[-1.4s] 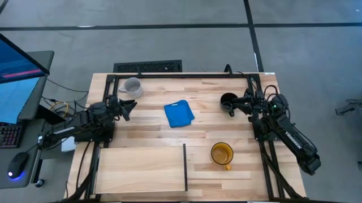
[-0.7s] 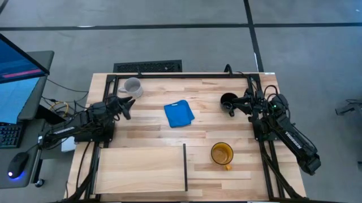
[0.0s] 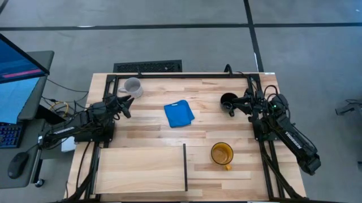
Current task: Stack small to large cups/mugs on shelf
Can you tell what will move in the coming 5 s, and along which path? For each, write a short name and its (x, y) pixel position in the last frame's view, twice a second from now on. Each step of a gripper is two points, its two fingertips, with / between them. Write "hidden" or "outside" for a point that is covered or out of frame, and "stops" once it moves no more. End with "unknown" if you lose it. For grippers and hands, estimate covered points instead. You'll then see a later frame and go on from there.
robot's right gripper: (234, 104)/(233, 99) (234, 104)/(233, 99) (234, 97)/(234, 93) (243, 93)/(243, 88) (245, 90)/(245, 85) (245, 89)/(245, 84) (244, 88)/(244, 84) (243, 88)/(243, 85) (249, 85)/(250, 82) (248, 94)/(249, 93) (249, 105)/(251, 105)

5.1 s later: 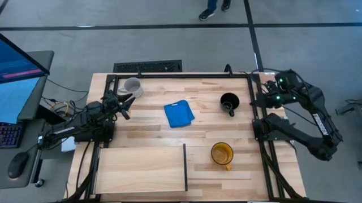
robot's right gripper: (248, 103)/(251, 104) (248, 102)/(250, 102) (247, 102)/(251, 103) (245, 102)/(249, 102) (243, 109)/(248, 109) (234, 123)/(239, 121) (226, 145)/(231, 143) (228, 167)/(234, 165) (226, 172)/(233, 169) stops

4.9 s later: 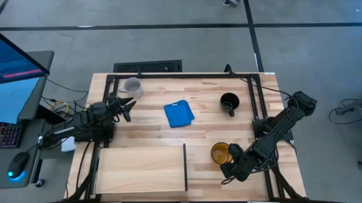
amber glass mug: (222, 155) (222, 155) (221, 154) (219, 153) (216, 151) (214, 148) (213, 146) (212, 144) (209, 142) (209, 135) (203, 128)
robot's right gripper: (228, 171)/(235, 168) (225, 170)/(232, 167) (220, 172)/(227, 168) (218, 171)/(225, 167) (214, 166)/(221, 163) (214, 162)/(218, 161) (214, 162)/(217, 160) (212, 159)/(215, 158) (210, 158)/(213, 156) (211, 151)/(214, 149) (206, 144)/(210, 143)

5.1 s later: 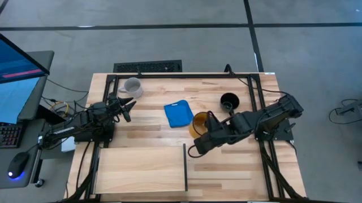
amber glass mug: (202, 126) (188, 126) (176, 137) (169, 145) (168, 153) (171, 155) (173, 156) (173, 157) (172, 158) (171, 160) (169, 161)
robot's right gripper: (204, 143)/(208, 141) (192, 144)/(195, 142) (181, 153)/(184, 151) (174, 165)/(177, 162) (172, 171)/(175, 169) (176, 172)/(180, 170) (179, 174)/(182, 172) (177, 176)/(182, 174) (177, 176)/(182, 174) (174, 179)/(181, 176) (170, 180)/(177, 177)

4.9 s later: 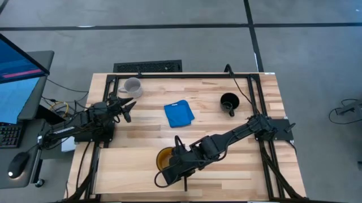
robot's right gripper: (172, 180)/(179, 176) (168, 180)/(176, 177) (167, 180)/(174, 177) (165, 181)/(172, 178) (166, 181)/(172, 178) (164, 183)/(171, 179) (157, 184)/(162, 180) (149, 156)/(152, 150) (168, 107)/(171, 96) (181, 89)/(183, 78) (178, 78)/(179, 69)

